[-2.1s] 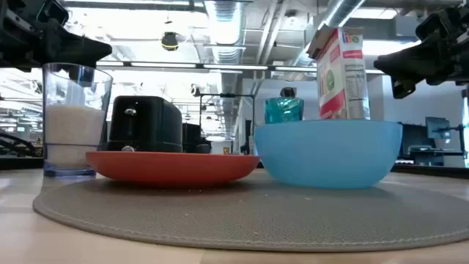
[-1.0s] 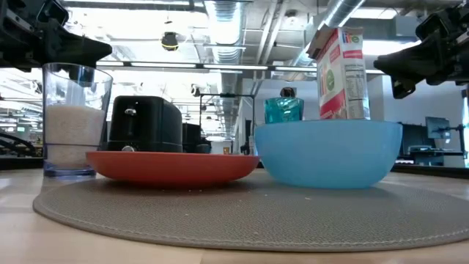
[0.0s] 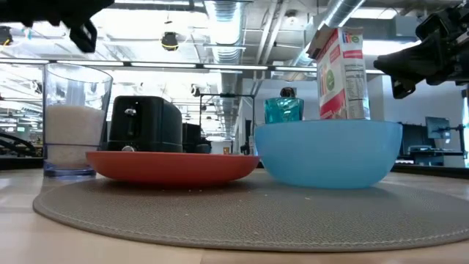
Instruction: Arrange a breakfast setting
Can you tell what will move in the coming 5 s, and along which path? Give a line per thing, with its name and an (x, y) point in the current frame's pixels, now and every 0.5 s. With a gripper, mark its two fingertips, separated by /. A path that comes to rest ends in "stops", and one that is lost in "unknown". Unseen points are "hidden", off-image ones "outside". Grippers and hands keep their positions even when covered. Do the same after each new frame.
clear glass with white filling: (75, 120) (75, 120) (75, 120) (75, 120) (75, 120) (79, 119) (98, 120) (118, 122) stops
robot's left gripper: outside (138, 9)/(137, 5) (132, 43)/(130, 29) (100, 81)/(92, 75) (103, 101)/(93, 98) (93, 106)/(93, 106) (117, 102)/(117, 102) (125, 116)/(125, 116) (130, 114)/(127, 112) (148, 84)/(146, 80) (168, 18)/(168, 10)
robot's right gripper: (379, 63)/(374, 68) (378, 60)/(374, 64) (378, 59)/(374, 64) (378, 61)/(374, 66) (378, 62)/(374, 67) (378, 62)/(374, 67) (378, 62)/(374, 67) (378, 62)/(374, 67) (378, 62)/(374, 67) (378, 61)/(374, 66) (381, 42)/(377, 48)

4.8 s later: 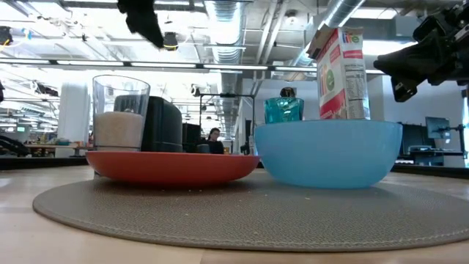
robot's left gripper: (163, 45)/(162, 39) (182, 4)/outside (185, 2)/outside (184, 9)/outside stops
robot's right gripper: (379, 59)/(374, 64) (374, 31)/(371, 36) (388, 42)/(386, 45) (381, 29)/(380, 44) (363, 53)/(367, 63) (364, 52)/(367, 62) (373, 57)/(378, 66) (368, 78)/(376, 83) (359, 88)/(373, 90) (349, 94)/(367, 93) (343, 96)/(364, 94)

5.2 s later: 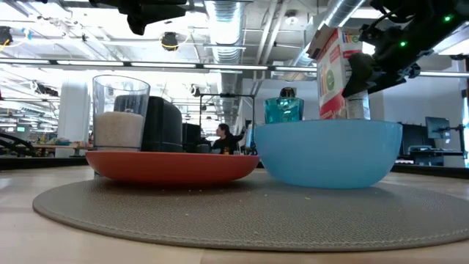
Life cereal box: (342, 95) (343, 97) (339, 98) (339, 100) (346, 93) (346, 66) (339, 31) (317, 18) (295, 5) (279, 0) (271, 0)
robot's left gripper: (185, 12)/(186, 2) (185, 12)/(186, 2) (185, 12)/(186, 2) (185, 12)/(186, 3) (185, 13)/(186, 3) (185, 12)/(186, 2) (184, 18)/(186, 6) (180, 27)/(188, 3) (188, 14)/outside (215, 1)/outside outside
robot's right gripper: (341, 94)/(362, 92) (339, 91)/(362, 89) (341, 98)/(357, 94) (351, 96)/(356, 94) (359, 88)/(359, 88) (366, 54)/(366, 54) (357, 21)/(358, 21) outside outside outside outside

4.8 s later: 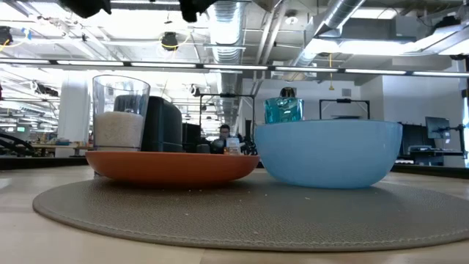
Life cereal box: (271, 0) hidden hidden (260, 0) (255, 0) (250, 0) (243, 0) (229, 0) (221, 3) (218, 15) (216, 28)
robot's left gripper: outside outside outside outside outside outside outside outside outside (141, 0)/outside (135, 5)/outside

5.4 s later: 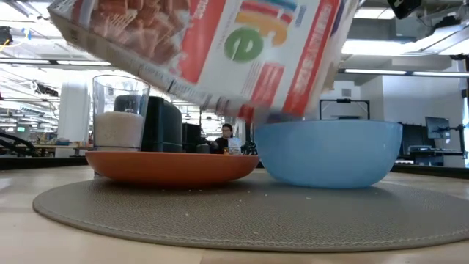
Life cereal box: (214, 38) (221, 36) (220, 37) (230, 28) (240, 28) (241, 31) (241, 25) (229, 19) (222, 17) (215, 12) (220, 5)
robot's left gripper: (134, 5)/outside (139, 1)/outside outside outside outside outside outside outside outside outside outside

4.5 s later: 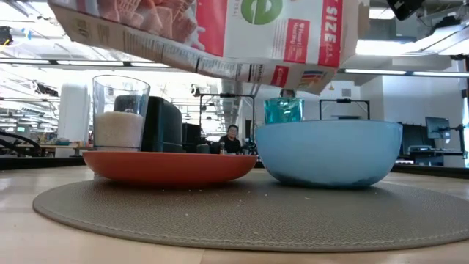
Life cereal box: (215, 12) (220, 5) (224, 0) (231, 0) hidden hidden hidden hidden hidden hidden hidden

